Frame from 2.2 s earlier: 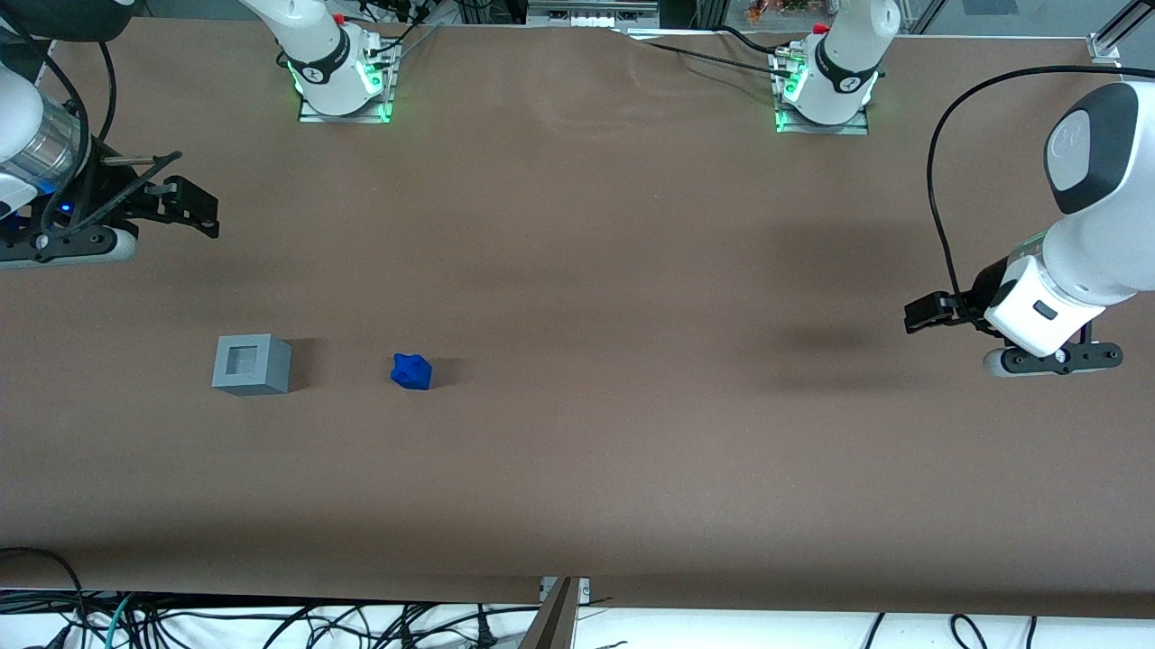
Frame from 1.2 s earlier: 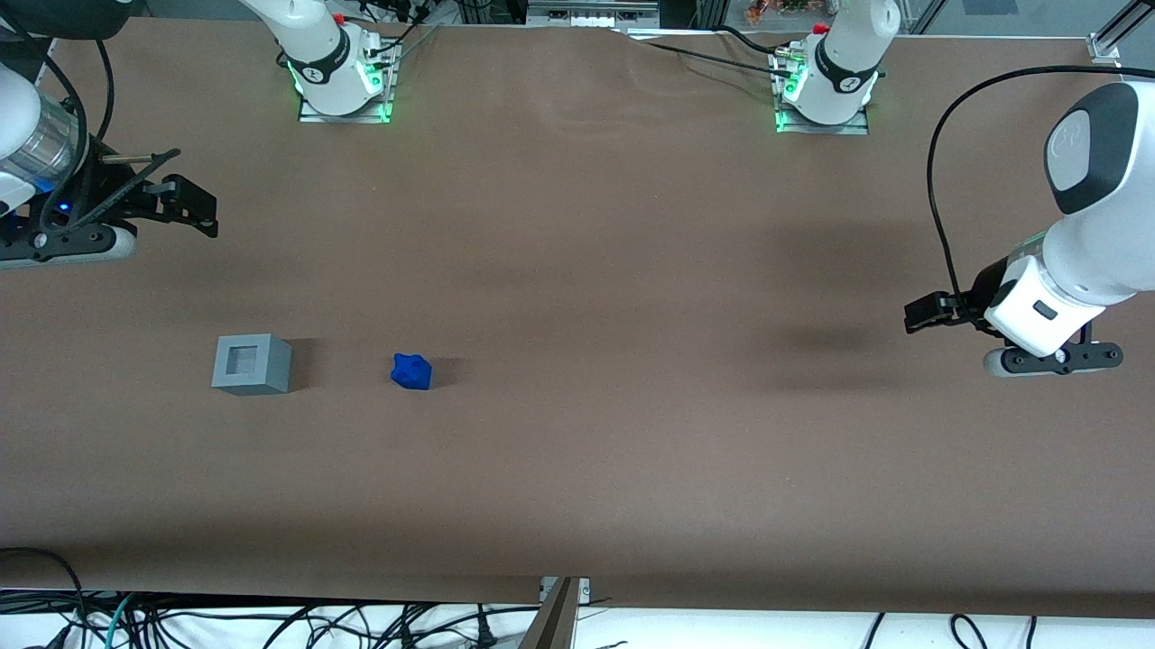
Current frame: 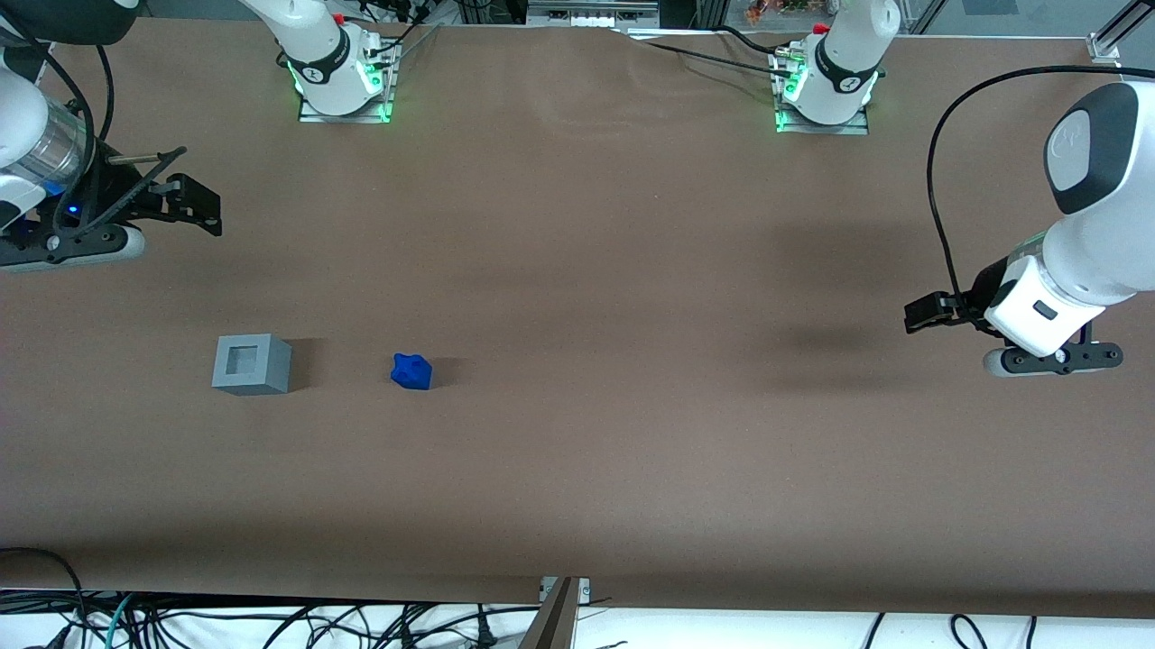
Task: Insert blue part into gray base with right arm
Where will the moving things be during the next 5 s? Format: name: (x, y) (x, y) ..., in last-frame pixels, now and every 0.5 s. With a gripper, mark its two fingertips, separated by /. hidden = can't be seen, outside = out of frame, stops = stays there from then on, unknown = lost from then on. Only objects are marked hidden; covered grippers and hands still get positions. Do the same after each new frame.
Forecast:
blue part: (412, 371) (412, 371) (412, 371) (412, 371) (412, 371) (412, 371) (412, 371) (411, 372) (410, 375) (363, 361) (223, 325)
gripper: (143, 239)/(216, 230) (149, 239)/(221, 229) (151, 239)/(223, 229) (200, 258)/(266, 245) (291, 312)/(349, 301) (374, 357)/(423, 354) (387, 366)/(433, 369) (392, 369)/(433, 372) (400, 372)/(425, 375) (356, 357)/(384, 358) (203, 315)/(236, 313)

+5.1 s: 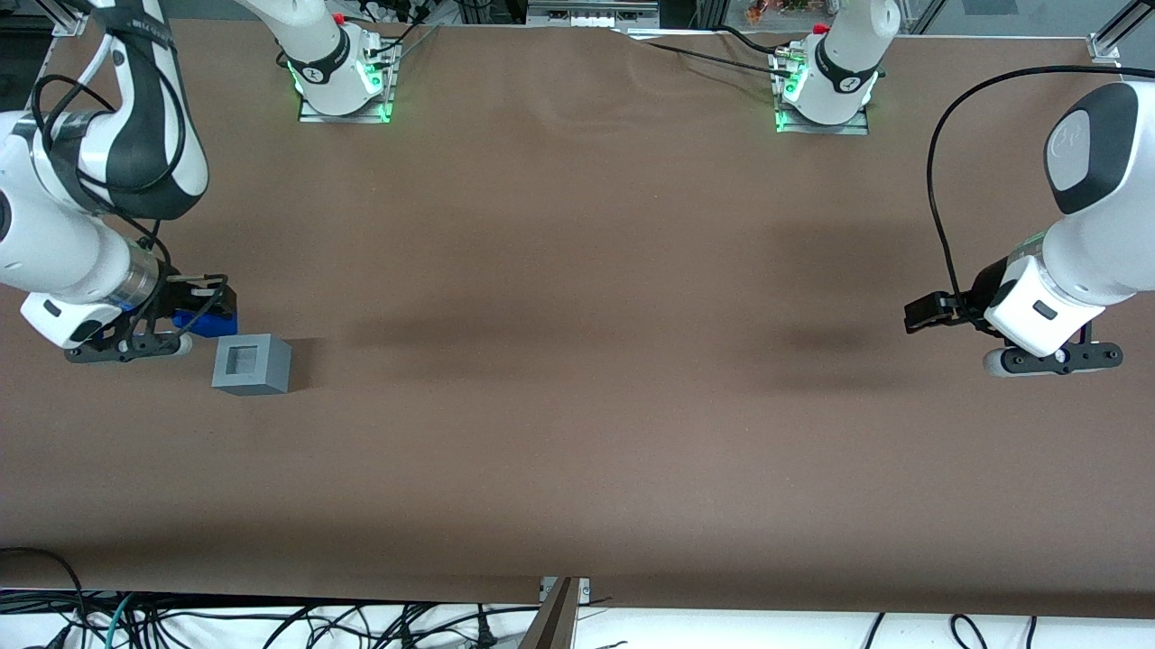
blue part: (206, 321) (218, 341) (226, 352) stops
gripper: (197, 317)/(230, 314) (211, 341)/(241, 338) (214, 350)/(242, 347) (217, 351)/(245, 349) (218, 353)/(246, 351) (220, 355)/(248, 352) (225, 356)/(253, 355) (212, 357)/(261, 353) (202, 355)/(256, 348) (182, 320)/(247, 312) (195, 283)/(262, 276)

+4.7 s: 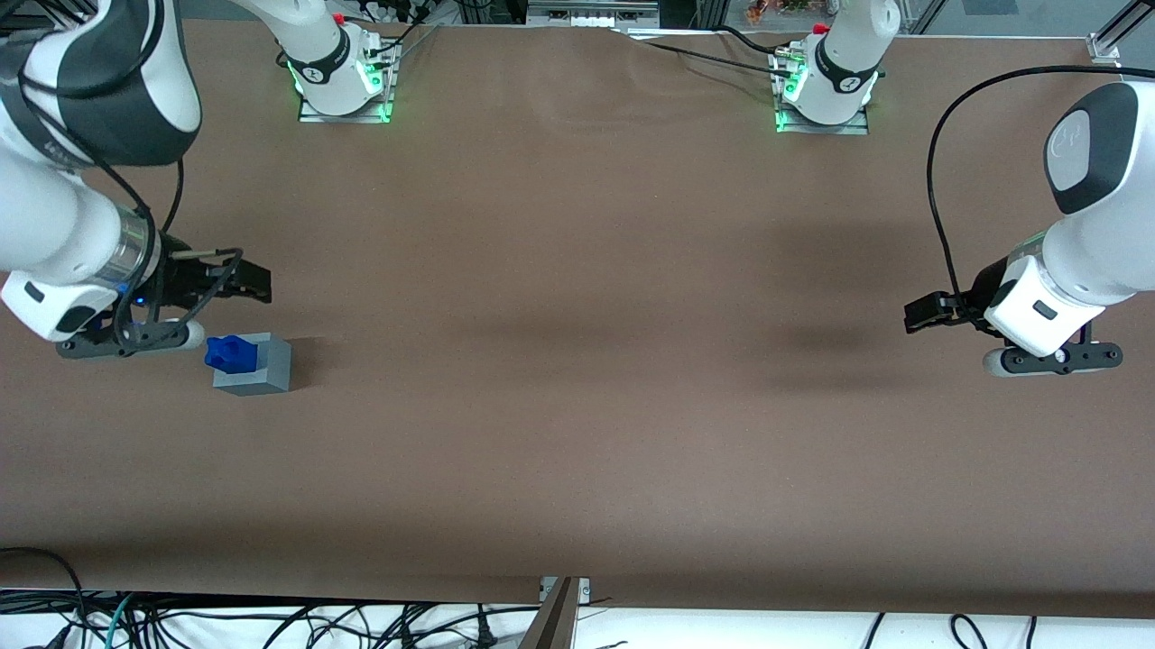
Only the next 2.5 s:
gripper: (199, 303)/(266, 295) (184, 268)/(251, 262) (177, 236)/(242, 229) (179, 248)/(246, 241) (177, 255)/(244, 247) (171, 256)/(240, 248)

